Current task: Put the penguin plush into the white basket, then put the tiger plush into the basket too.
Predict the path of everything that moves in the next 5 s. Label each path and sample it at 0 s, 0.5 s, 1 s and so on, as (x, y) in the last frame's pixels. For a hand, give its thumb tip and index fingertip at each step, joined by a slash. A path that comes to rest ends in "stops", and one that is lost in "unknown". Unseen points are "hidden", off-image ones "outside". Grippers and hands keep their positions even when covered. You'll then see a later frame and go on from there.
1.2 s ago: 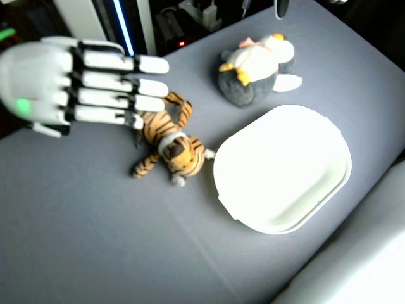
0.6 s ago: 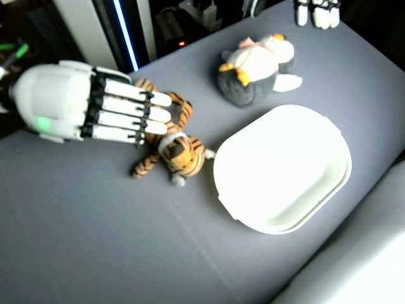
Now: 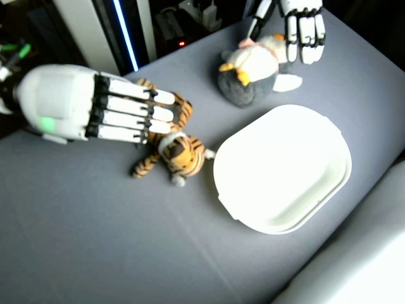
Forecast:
grey and white penguin plush: (256, 70) (261, 64) (291, 55) (326, 80) (327, 106) (327, 115) stops
orange striped tiger plush: (167, 134) (167, 134) (167, 134) (167, 134) (167, 134) (167, 134) (167, 134) (166, 134) (171, 127) (197, 123) (233, 142)
left robot hand: (131, 87)/(173, 99) (132, 88)/(172, 103) (133, 89)/(173, 105) (134, 91)/(173, 107) (133, 89)/(173, 103) (130, 82)/(172, 89) (132, 86)/(171, 90) (136, 106)/(172, 118) (144, 97)/(172, 110) (163, 81)/(196, 90) (190, 83)/(244, 95)
right robot hand: (251, 40)/(292, 60) (269, 36)/(286, 65) (294, 21)/(318, 49) (323, 40)/(360, 69) (318, 65)/(363, 93) (291, 56)/(345, 66) (271, 28)/(322, 20) (269, 21)/(324, 4) (267, 20)/(323, 6) (265, 20)/(321, 10) (263, 22)/(317, 15)

